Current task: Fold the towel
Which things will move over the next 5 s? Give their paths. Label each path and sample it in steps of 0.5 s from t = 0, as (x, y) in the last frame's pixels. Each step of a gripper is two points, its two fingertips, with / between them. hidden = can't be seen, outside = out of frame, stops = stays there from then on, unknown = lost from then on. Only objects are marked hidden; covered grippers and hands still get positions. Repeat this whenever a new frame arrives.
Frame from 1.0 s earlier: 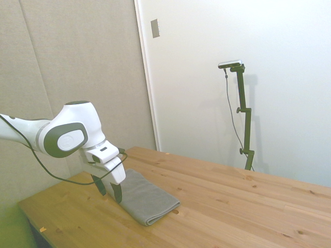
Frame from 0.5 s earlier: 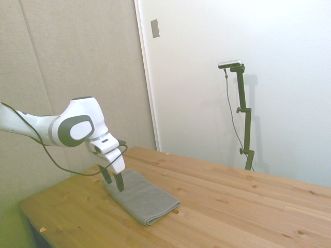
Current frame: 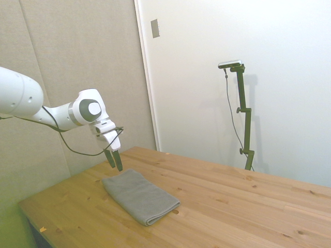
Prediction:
gripper: (121, 169)/(115, 166) (122, 163)/(118, 164) (124, 166)/(120, 168) (121, 168)/(117, 171) (120, 171)/(116, 174) (121, 173)/(117, 176) (124, 177)/(119, 180) (127, 178)/(122, 181) (128, 181)/(124, 183) (127, 182)/(126, 183) (128, 176)/(128, 176)

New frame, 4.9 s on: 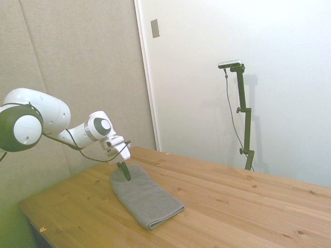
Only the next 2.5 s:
gray towel: (145, 196) (143, 192) (145, 191) (149, 194) (153, 199) (155, 205)
gripper: (129, 178)/(129, 179) (127, 170)/(127, 170) (135, 171)/(135, 171) (147, 178)/(147, 177) (155, 188)/(155, 188) (156, 190)/(154, 188)

